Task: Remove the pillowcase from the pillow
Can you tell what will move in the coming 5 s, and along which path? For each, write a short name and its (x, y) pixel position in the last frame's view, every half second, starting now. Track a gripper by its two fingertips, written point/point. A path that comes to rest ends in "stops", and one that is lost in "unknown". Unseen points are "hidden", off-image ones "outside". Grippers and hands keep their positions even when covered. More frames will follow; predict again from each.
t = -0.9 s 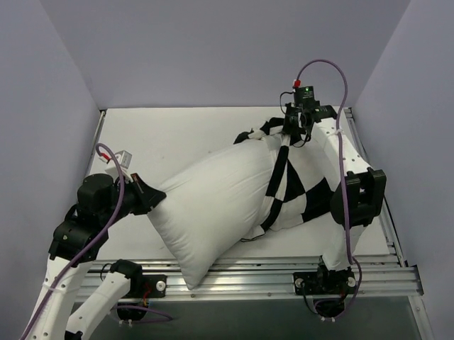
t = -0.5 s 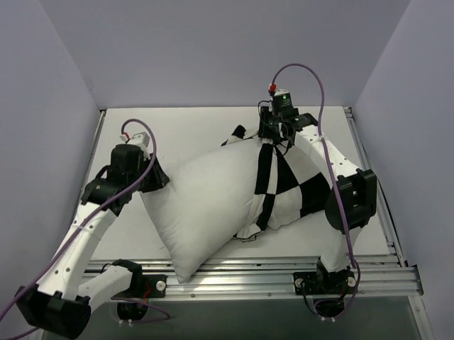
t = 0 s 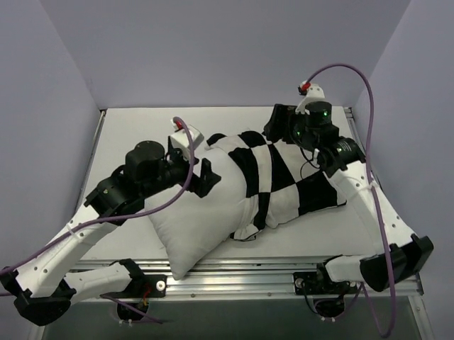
white pillow: (227, 197) (224, 196) (223, 194) (219, 193) (207, 201) (207, 211) (210, 219) (213, 225) (214, 227) (210, 230) (205, 222)
black and white checkered pillowcase: (276, 179) (275, 176) (274, 172) (268, 165) (255, 157) (257, 159) (260, 163) (257, 167) (259, 171) (259, 178) (268, 181)
robot's left gripper: (200, 161)/(220, 176) (222, 188)/(239, 205) (231, 189)/(231, 189) (224, 183)/(224, 183) (195, 182)/(195, 182) (186, 196)/(186, 196) (186, 184)/(206, 189) (180, 180)/(199, 178) (197, 197)/(201, 196) (195, 192)/(195, 192) (185, 189)/(185, 189)
robot's right gripper: (264, 128)/(292, 129) (274, 177)/(300, 176) (257, 201)/(281, 199) (255, 202)/(264, 201) (278, 167)/(280, 168) (296, 162)/(297, 163) (298, 153)/(317, 161) (286, 153)/(310, 157) (225, 150)/(248, 140) (201, 173)/(219, 155) (222, 159)/(224, 158)

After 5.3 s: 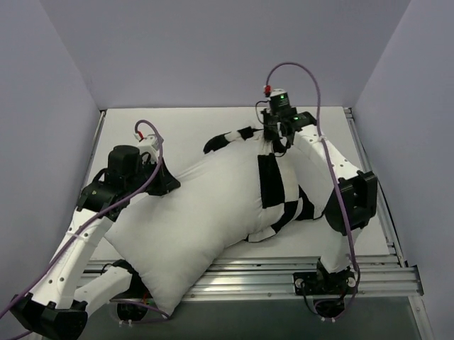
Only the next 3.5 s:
white pillow: (201, 212) (179, 196) (170, 189) (174, 165) (170, 175) stops
black and white checkered pillowcase: (278, 181) (285, 168) (286, 158) (287, 138) (265, 176) stops
robot's left gripper: (178, 183)/(178, 183) (152, 180)/(152, 180) (144, 164)/(144, 164) (156, 137)/(157, 137) (129, 162)/(151, 153) (79, 175)/(110, 168) (36, 188)/(73, 178) (27, 202)/(63, 190)
robot's right gripper: (267, 135)/(269, 135) (317, 132)/(319, 132) (313, 103)/(315, 103) (282, 88)/(284, 88) (254, 208)/(261, 207) (271, 149)/(301, 150) (388, 145)/(426, 163) (394, 156)/(434, 173)

